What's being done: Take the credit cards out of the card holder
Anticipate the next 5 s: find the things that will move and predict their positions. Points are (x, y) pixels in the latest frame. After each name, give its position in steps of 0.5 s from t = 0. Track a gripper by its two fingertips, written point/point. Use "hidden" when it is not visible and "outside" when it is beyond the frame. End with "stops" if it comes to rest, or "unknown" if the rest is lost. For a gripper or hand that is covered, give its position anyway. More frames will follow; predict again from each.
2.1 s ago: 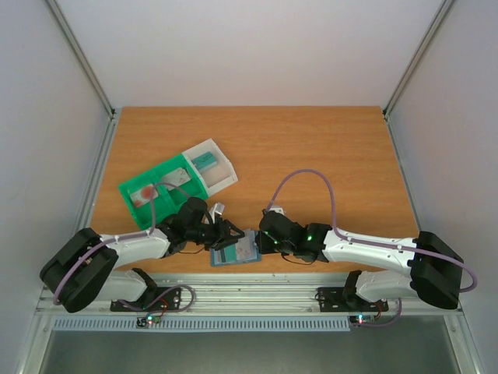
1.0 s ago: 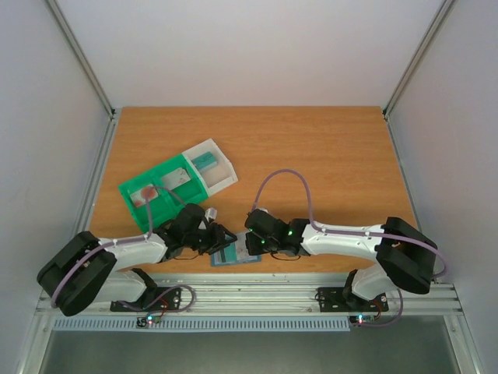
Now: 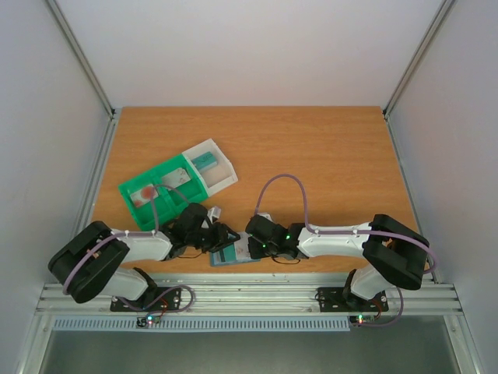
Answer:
white patterned card: (244, 247) (244, 246) (242, 246) (239, 246) (234, 244) (230, 243) (228, 238) (230, 228) (233, 223) (240, 239) (246, 255)
robot's left gripper: (235, 242)/(241, 238) (238, 240)/(238, 240) (236, 240)/(236, 240) (233, 242)/(233, 242) (227, 240)/(227, 240) (220, 239)/(220, 239) (221, 234)/(221, 234) (222, 223)/(222, 223) (224, 221)/(224, 221) (222, 230)/(224, 229) (223, 251)/(224, 253)
robot's right gripper: (252, 248)/(254, 247) (252, 248)/(254, 247) (252, 247)/(253, 246) (252, 247)/(253, 247) (252, 247)/(254, 247) (249, 246)/(254, 242) (234, 244)/(252, 236) (230, 238)/(245, 232) (235, 233)/(236, 232) (247, 242)/(247, 242) (255, 265)/(255, 265)

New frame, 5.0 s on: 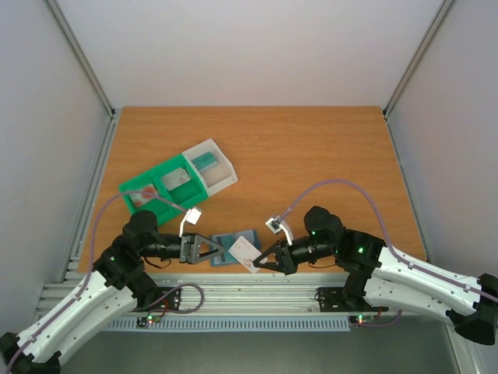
white patterned card: (247, 254) (243, 259) (241, 260) (239, 252) (207, 220) (183, 195) (177, 184) (178, 179) stops
robot's left gripper: (223, 250)/(224, 252) (224, 259)/(224, 260) (224, 260)/(224, 260) (223, 253)/(223, 253) (204, 221)/(204, 221) (176, 205)/(176, 205) (176, 185)/(176, 185) (175, 178)/(175, 178) (177, 177)/(177, 177) (175, 179)/(176, 179) (173, 174)/(176, 173)
robot's right gripper: (255, 264)/(255, 264) (250, 271)/(250, 271) (249, 270)/(249, 270) (251, 271)/(254, 255) (258, 265)/(267, 242) (265, 268)/(274, 244) (270, 268)/(279, 243) stops

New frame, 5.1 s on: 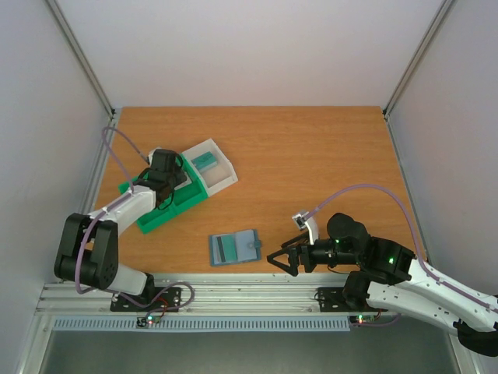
robot's left gripper: (173, 173)/(176, 172) (177, 171)/(185, 168) (187, 187)/(202, 181) (194, 209)/(202, 207) (190, 185)/(190, 185) (191, 189)/(191, 189) (188, 187)/(188, 187) (184, 183)/(184, 183) (189, 184)/(189, 184) (189, 186)/(189, 186) (184, 184)/(184, 184)
robot's right gripper: (270, 266)/(280, 242) (270, 265)/(281, 241) (276, 255)/(292, 236) (263, 255)/(276, 242) (257, 252)/(262, 246) (259, 253)/(264, 246) (261, 252)/(266, 245) (259, 250)/(265, 243) stops

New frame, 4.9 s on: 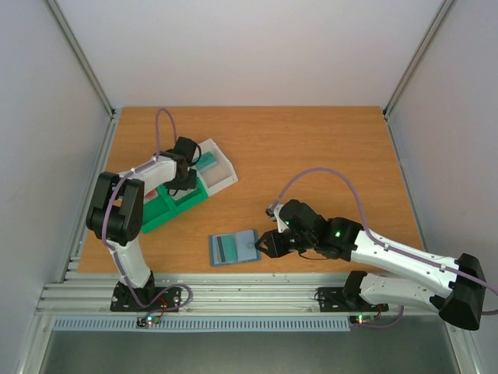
teal VIP card: (227, 249) (227, 249) (227, 249) (227, 249) (227, 249) (226, 249) (224, 249) (224, 248) (227, 247) (233, 240) (241, 231)
robot's left gripper: (185, 184)/(185, 184) (182, 182)/(182, 182) (188, 175)/(196, 175) (201, 221)/(208, 219) (208, 238)/(214, 235) (214, 239)/(216, 238) (215, 243)/(216, 243) (216, 243)/(217, 243) (215, 243)/(217, 242) (216, 242)/(218, 241) (211, 235)/(218, 230)
robot's right gripper: (257, 249)/(263, 242) (255, 248)/(261, 241) (251, 245)/(257, 240) (239, 246)/(243, 243) (236, 253)/(240, 250) (231, 252)/(234, 250) (230, 252)/(233, 250) (228, 252)/(230, 251) (233, 249)/(233, 249) (240, 246)/(240, 246) (249, 235)/(249, 235)

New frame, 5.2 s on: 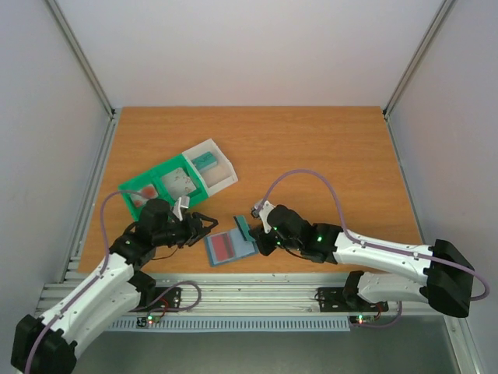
teal VIP card: (244, 228) (235, 232) (226, 231) (223, 227) (220, 225) (221, 217) (225, 219) (231, 216) (233, 212) (231, 207) (223, 196)
robot's left gripper: (212, 230)/(218, 223) (217, 230)/(220, 218) (218, 231)/(219, 220) (218, 227)/(218, 227) (218, 227)/(218, 227) (218, 219)/(218, 219) (221, 220)/(221, 220) (223, 223)/(223, 222) (221, 221)/(221, 221) (221, 221)/(221, 221) (215, 204)/(215, 204)
robot's right gripper: (250, 232)/(250, 232) (240, 233)/(240, 233) (229, 234)/(229, 234) (228, 233)/(228, 232) (236, 240)/(240, 221) (244, 226)/(255, 213) (235, 230)/(241, 224) (239, 225)/(239, 225) (241, 220)/(241, 220) (240, 224)/(247, 217) (245, 236)/(262, 216)

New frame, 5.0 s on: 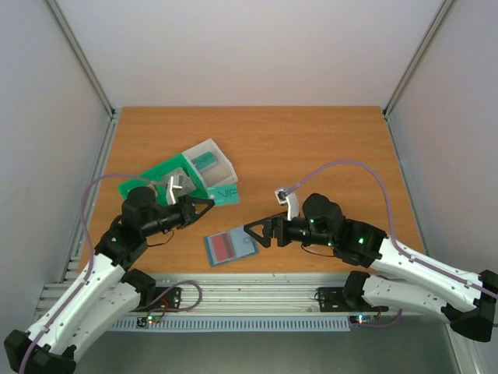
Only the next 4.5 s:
teal VIP card: (223, 196) (208, 177) (201, 162) stops
robot's left gripper: (214, 204)/(214, 204) (205, 182)/(205, 182) (198, 166)/(198, 166) (200, 159)/(200, 159) (201, 157)/(201, 157) (199, 153)/(200, 151) (197, 157)/(202, 153) (193, 156)/(204, 149) (185, 172)/(205, 160) (188, 210)/(204, 202)
robot's right gripper: (246, 236)/(262, 216) (254, 238)/(273, 218) (257, 239)/(276, 218) (257, 240)/(276, 219) (255, 240)/(274, 219) (254, 238)/(274, 217) (256, 239)/(276, 217) (260, 237)/(281, 217) (266, 234)/(289, 216) (261, 238)/(282, 221)

